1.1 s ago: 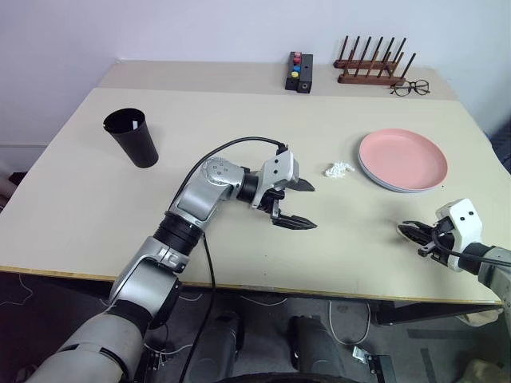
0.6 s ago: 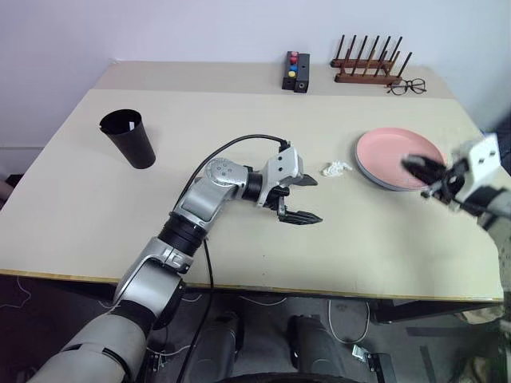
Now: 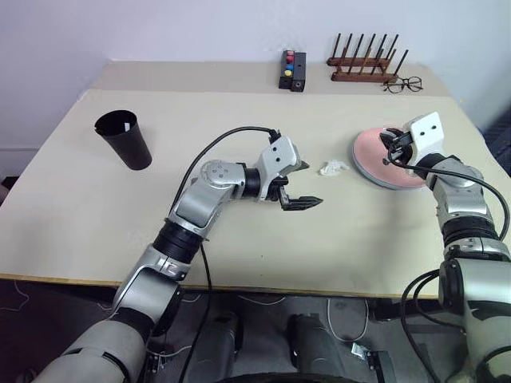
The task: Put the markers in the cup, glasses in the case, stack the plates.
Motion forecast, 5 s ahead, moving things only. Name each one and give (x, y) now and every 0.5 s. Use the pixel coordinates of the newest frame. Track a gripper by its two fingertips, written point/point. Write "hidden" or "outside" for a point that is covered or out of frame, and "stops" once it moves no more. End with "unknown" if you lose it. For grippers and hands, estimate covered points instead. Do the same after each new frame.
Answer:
crumpled white tissue: (388, 135) hidden hidden hidden (384, 157) stops
crumpled white tissue: (334, 168) (331, 167) (331, 168) (330, 168) (330, 168) (331, 168) (354, 134) hidden (395, 151) stops
left gripper: (310, 166)/(323, 200) (294, 161)/(311, 192) (274, 159)/(295, 186) (258, 161)/(281, 184) (252, 160)/(276, 184) (246, 160)/(272, 184) (248, 160)/(273, 182) (250, 159)/(275, 181) (246, 158)/(272, 180) (219, 162)/(245, 183) (182, 173)/(209, 193)
right gripper: (379, 134)/(386, 128) (352, 157)/(380, 138) (323, 183)/(343, 162) (318, 178)/(339, 158) (310, 175)/(332, 156) (319, 168)/(328, 161) (344, 134)/(351, 129) (382, 124)/(386, 118) (396, 128)/(413, 121) (375, 155)/(397, 139) (356, 196)/(375, 171)

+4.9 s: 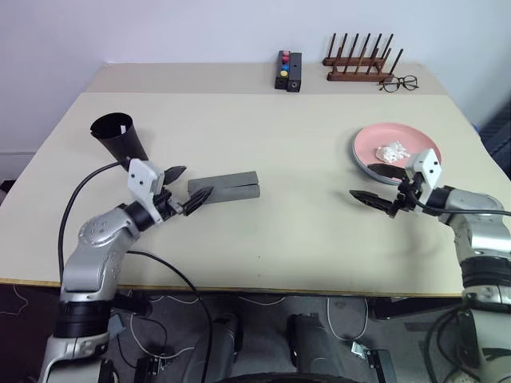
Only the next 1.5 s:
left gripper: (187, 167)/(213, 187) (166, 195)/(194, 218) (153, 207)/(182, 231) (150, 196)/(180, 218)
right gripper: (349, 191)/(366, 165) (381, 217)/(403, 192) (394, 232)/(418, 207) (393, 237)/(418, 214)

